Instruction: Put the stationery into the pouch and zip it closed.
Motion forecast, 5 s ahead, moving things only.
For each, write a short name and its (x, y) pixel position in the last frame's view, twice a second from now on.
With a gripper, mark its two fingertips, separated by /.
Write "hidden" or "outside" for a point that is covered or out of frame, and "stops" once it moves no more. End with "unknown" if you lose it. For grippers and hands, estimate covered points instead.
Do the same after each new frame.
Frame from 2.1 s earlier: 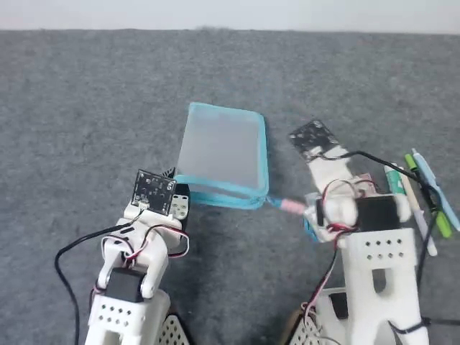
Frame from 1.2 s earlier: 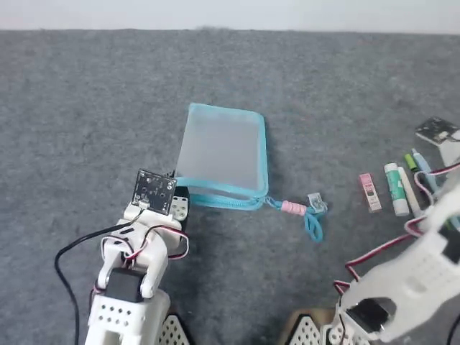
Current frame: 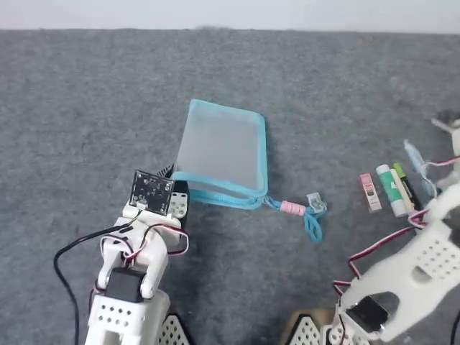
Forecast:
translucent mesh pouch with blue trim: (222, 155) (209, 151) (203, 149) (203, 149) (203, 148) (211, 149) (221, 151) (228, 152) (223, 153) (218, 154) (216, 154)
light blue pen: (428, 180) (352, 157) (270, 183) (248, 205) (245, 209) hidden hidden hidden hidden (246, 159) (246, 159)
left gripper: (173, 165)/(180, 178) (159, 158)/(166, 172) (153, 156)/(160, 170) (153, 156)/(160, 170) (153, 156)/(160, 170) (163, 159)/(170, 173) (175, 163)/(182, 177) (184, 166)/(190, 180) (176, 165)/(182, 179) (168, 164)/(174, 178) (165, 164)/(171, 178)
right gripper: (428, 190)/(437, 185) (350, 165)/(359, 159) (271, 191)/(279, 184) (251, 214)/(258, 206) (243, 215)/(250, 207) (236, 197)/(246, 188) (232, 182)/(246, 170) (241, 172)/(259, 159) (305, 184)/(322, 171) (368, 196)/(385, 184) (411, 206)/(428, 196)

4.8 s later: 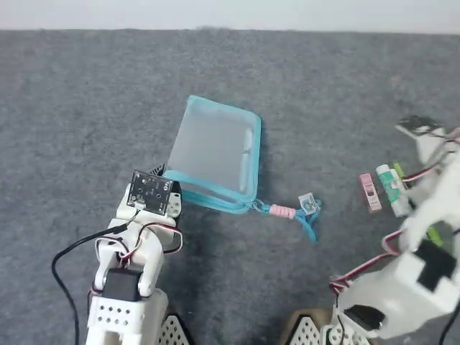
translucent mesh pouch with blue trim: (216, 154) (216, 154) (216, 154) (216, 154) (216, 154) (215, 153) (212, 151) (205, 146) (211, 144) stops
green and black pen: (418, 205) (418, 205) (418, 205) (416, 197) (380, 173) (275, 206) (244, 219) (252, 200) (248, 176) (242, 162) (230, 159)
left gripper: (165, 164)/(171, 178) (165, 164)/(171, 178) (165, 164)/(171, 178) (165, 164)/(171, 178) (164, 164)/(171, 177) (164, 162)/(171, 176) (164, 162)/(171, 176) (164, 162)/(171, 176) (178, 166)/(185, 179) (181, 167)/(189, 179) (183, 168)/(190, 180)
right gripper: (408, 203)/(425, 191) (416, 211)/(431, 202) (415, 212)/(429, 203) (415, 204)/(424, 199) (381, 185)/(389, 180) (279, 216)/(287, 208) (251, 229)/(257, 221) (248, 204)/(256, 197) (245, 179)/(252, 172) (238, 165)/(248, 157) (231, 164)/(247, 151)

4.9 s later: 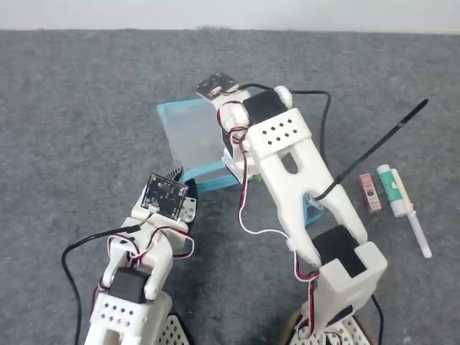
translucent mesh pouch with blue trim: (210, 142) (226, 151) (222, 151) (218, 150) (218, 150) (218, 150) (218, 150) (215, 151) stops
green and black pen: (234, 161) (214, 149) (208, 141) (203, 135) (203, 135) (203, 135) (203, 135) (202, 136) stops
cream and white pen: (412, 213) (412, 213) (412, 213) (412, 213) (411, 213) (401, 221) (383, 213) (317, 206) (268, 214) (248, 218) (253, 212)
green and white glue stick: (392, 190) (392, 190) (392, 190) (392, 190) (392, 190) (381, 193) stops
left gripper: (183, 167)/(190, 180) (187, 168)/(193, 181) (177, 167)/(184, 180) (170, 165)/(177, 178) (170, 165)/(177, 178) (170, 165)/(177, 178) (170, 165)/(177, 178) (166, 165)/(172, 177) stops
right gripper: (231, 167)/(247, 154) (231, 152)/(248, 139) (323, 184)/(340, 173) (398, 211)/(415, 201) (404, 219)/(420, 211) (398, 228)/(409, 223) (382, 221)/(391, 215) (320, 216)/(328, 208) (276, 226)/(283, 218) (261, 234)/(268, 225) (256, 221)/(263, 213)

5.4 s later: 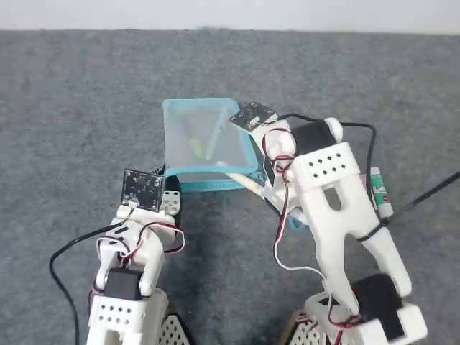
translucent mesh pouch with blue trim: (208, 144) (221, 148) (227, 148) (223, 144) (225, 147) (231, 151) (229, 155) (225, 155) stops
light blue pen: (217, 132) (230, 135) (234, 135) hidden hidden hidden (234, 138) (230, 139) stops
green and black pen: (188, 132) (201, 135) (206, 137) (199, 134) (201, 135) (205, 136) (204, 137) stops
cream and white pen: (263, 193) (264, 187) (259, 175) (250, 160) (245, 154) (242, 151) (236, 151) (232, 152) stops
green and white glue stick: (380, 194) (380, 194) (380, 194) (380, 194) hidden hidden hidden (380, 194) (380, 196) (354, 199) (310, 203)
left gripper: (164, 165)/(171, 176) (181, 169)/(189, 181) (191, 171)/(198, 184) (190, 171)/(197, 183) (188, 172)/(195, 184) (187, 174)/(194, 185) (180, 173)/(187, 184) (175, 171)/(182, 183) stops
right gripper: (266, 201)/(272, 193) (262, 193)/(269, 185) (256, 178)/(264, 171) (238, 167)/(253, 155) (273, 173)/(290, 161) (323, 183)/(340, 172) (360, 197)/(378, 187) (372, 205)/(392, 195) (376, 205)/(392, 198) (350, 208)/(363, 200) (307, 211)/(318, 201)

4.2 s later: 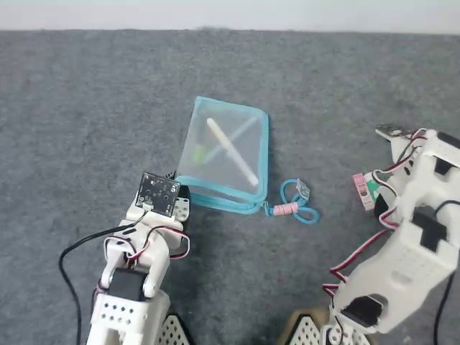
translucent mesh pouch with blue trim: (225, 155) (225, 155) (225, 155) (225, 155) (219, 147) (214, 141) (217, 140) (218, 145) (216, 147) (218, 150) (221, 154)
light blue pen: (230, 139) (230, 139) (230, 139) (230, 139) (220, 133) (212, 128) (213, 127) (218, 131) (219, 132) (221, 135) (228, 141)
green and black pen: (201, 137) (201, 137) (201, 137) (201, 137) (192, 137) (185, 136) (186, 135) (189, 134) (189, 134) (191, 134) (201, 134)
cream and white pen: (232, 152) (232, 152) (232, 152) (232, 152) (227, 140) (224, 130) (225, 127) (226, 129) (226, 130) (228, 134) (236, 140)
green and white glue stick: (380, 197) (336, 201) (293, 205) (249, 208) (254, 183) (256, 162) (244, 160) (235, 172) (231, 175) (225, 173) (236, 166)
left gripper: (175, 171)/(182, 183) (175, 171)/(182, 183) (175, 171)/(182, 183) (175, 171)/(182, 183) (182, 172)/(189, 184) (187, 173)/(195, 184) (186, 172)/(194, 183) (181, 170)/(188, 181) (176, 169)/(183, 181) (173, 169)/(181, 180) (170, 166)/(177, 178)
right gripper: (376, 206)/(390, 198) (333, 209)/(345, 200) (290, 212)/(300, 202) (247, 216)/(255, 204) (249, 189)/(260, 180) (250, 166)/(263, 158) (240, 156)/(258, 145) (253, 163)/(269, 153) (249, 188)/(258, 181) (248, 206)/(256, 199) (286, 218)/(296, 210)

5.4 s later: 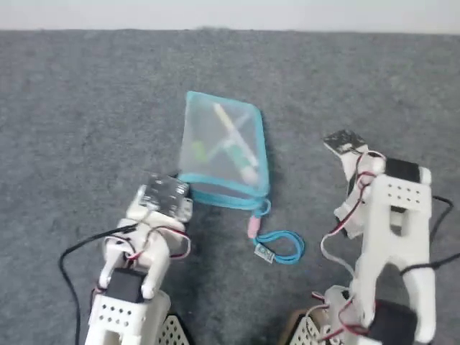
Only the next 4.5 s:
translucent mesh pouch with blue trim: (224, 151) (224, 151) (223, 152) (223, 152) (223, 152) (223, 151) (223, 151) (213, 146) (206, 143) (205, 142)
light blue pen: (228, 138) (228, 138) (227, 138) (227, 139) (228, 138) (228, 137) (228, 137) hidden hidden (202, 127)
green and black pen: (198, 134) (198, 135) (198, 136) (198, 137) (198, 136) (198, 135) (198, 135) (187, 134) (178, 133) (175, 133)
cream and white pen: (236, 135) (236, 136) (235, 137) (235, 137) (235, 136) (236, 136) (236, 136) hidden hidden (207, 119)
green and white glue stick: (241, 162) (240, 163) (240, 164) (239, 165) (240, 164) (240, 163) (240, 163) hidden hidden (229, 146)
small pink rectangular case: hidden hidden hidden (365, 192) (341, 188) (305, 194) (254, 211) hidden hidden (211, 147)
right gripper: (343, 213)/(357, 204) (348, 208)/(362, 200) (353, 202)/(366, 195) (358, 196)/(370, 190) (335, 192)/(346, 185) (299, 200)/(309, 191) (250, 217)/(259, 208) (227, 187)/(237, 179) (221, 162)/(233, 153) (226, 151)/(241, 140)

